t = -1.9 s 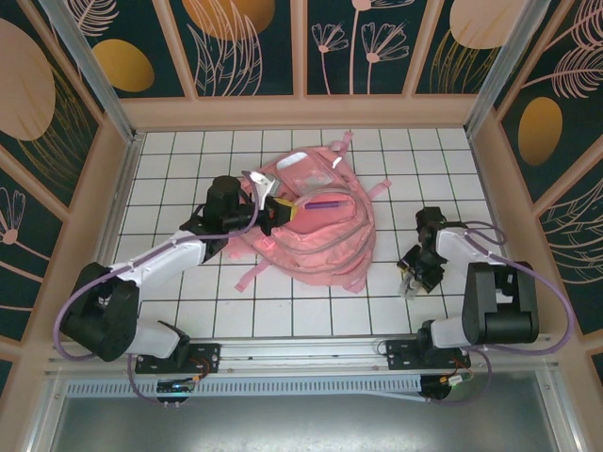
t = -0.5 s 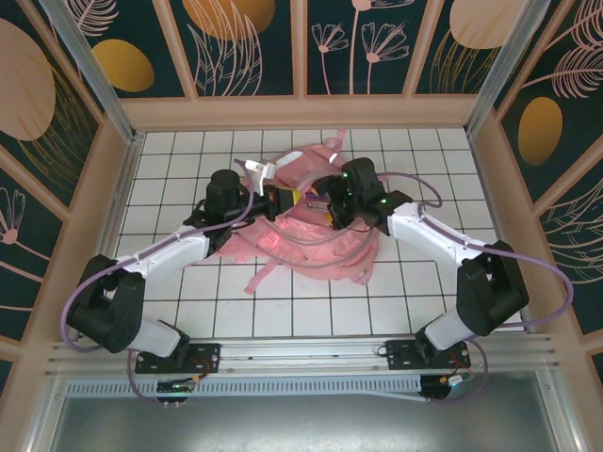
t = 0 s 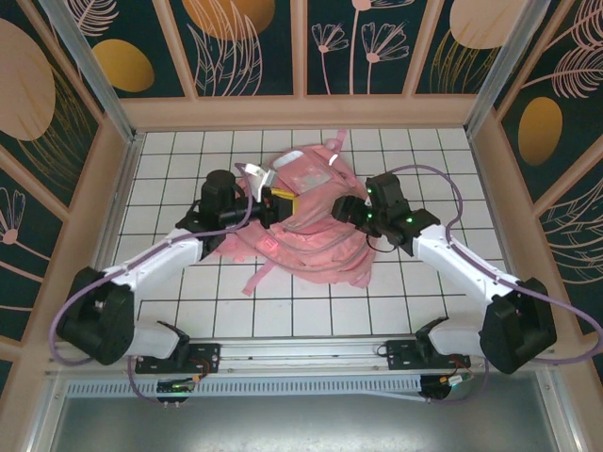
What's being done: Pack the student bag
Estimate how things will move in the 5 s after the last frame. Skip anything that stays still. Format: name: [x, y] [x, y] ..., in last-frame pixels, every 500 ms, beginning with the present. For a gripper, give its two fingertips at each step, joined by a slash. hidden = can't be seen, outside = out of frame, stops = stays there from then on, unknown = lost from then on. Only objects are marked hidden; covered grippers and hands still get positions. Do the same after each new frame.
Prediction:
pink backpack: [302, 214] [298, 213] [257, 183] [257, 183] [255, 183] [251, 170] [254, 171] [257, 178] [262, 188] [278, 209] [282, 214]
robot's left gripper: [293, 197]/[297, 201] [250, 157]/[272, 166] [227, 213]/[251, 217] [230, 193]/[253, 202] [237, 224]/[256, 229] [230, 196]/[249, 212] [237, 181]/[254, 185] [276, 204]/[291, 214] [256, 188]/[271, 198] [277, 216]/[289, 228] [298, 215]/[303, 238]
robot's right gripper: [336, 210]/[357, 219] [339, 221]/[359, 228] [298, 186]/[312, 190] [324, 191]/[340, 194] [312, 230]/[323, 233] [318, 185]/[331, 189] [312, 206]/[326, 208] [308, 214]/[321, 217] [298, 213]/[305, 215] [326, 200]/[329, 201] [335, 198]/[344, 202]

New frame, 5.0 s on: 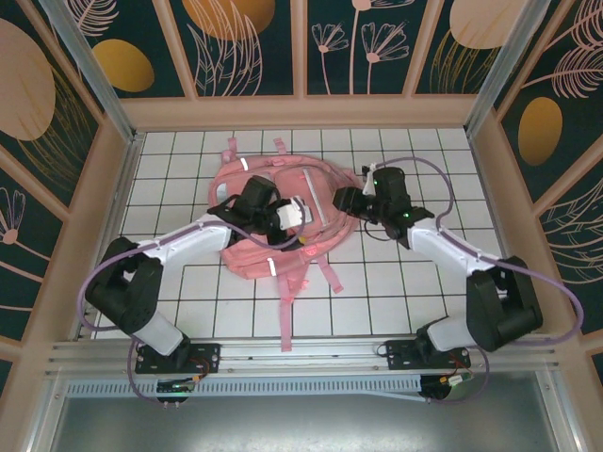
pink backpack: [282, 214] [283, 213] [283, 213] [283, 214] [284, 214] [284, 215] [282, 216] [282, 213] [285, 205] [296, 211] [299, 217]
robot's left gripper: [297, 215]/[303, 238] [303, 233]/[303, 233] [304, 222]/[304, 222] [303, 220]/[303, 220] [304, 221]/[304, 221] [304, 218]/[304, 218] [301, 210]/[305, 235] [298, 228]/[298, 228] [268, 210]/[272, 220] [229, 192]/[256, 192] [254, 234]/[272, 223]
robot's right gripper: [335, 198]/[344, 201] [322, 234]/[333, 237] [308, 226]/[319, 228] [313, 226]/[327, 227] [318, 234]/[329, 233] [321, 227]/[322, 227] [315, 230]/[315, 230] [338, 221]/[338, 221] [326, 226]/[326, 226] [283, 250]/[283, 250] [273, 251]/[273, 251]

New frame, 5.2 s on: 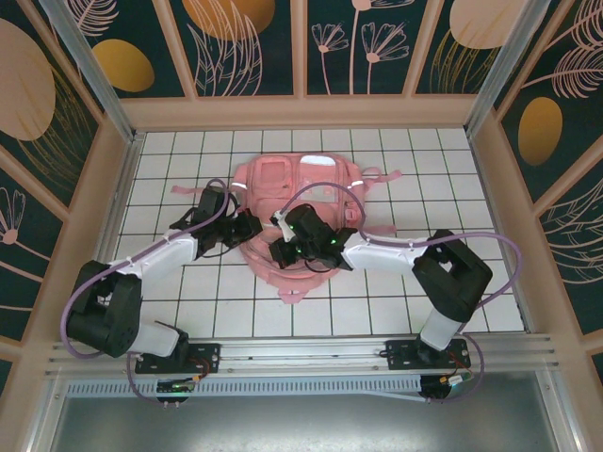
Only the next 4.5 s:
pink backpack: [298, 218] [292, 214] [280, 212] [270, 213] stops
robot's left gripper: [260, 228]/[260, 228] [248, 224]/[249, 224] [220, 210]/[241, 208] [218, 237]/[231, 231] [220, 231]/[220, 231] [218, 216]/[233, 217] [161, 219]/[198, 216] [164, 219]/[199, 216] [161, 204]/[195, 200] [162, 204]/[196, 200]
robot's right gripper: [272, 251]/[272, 251] [294, 254]/[294, 254] [282, 254]/[282, 254] [250, 258]/[250, 258] [279, 257]/[279, 257] [288, 254]/[307, 245] [381, 200]/[418, 201] [412, 219]/[445, 226] [408, 201]/[440, 206] [407, 202]/[439, 206]

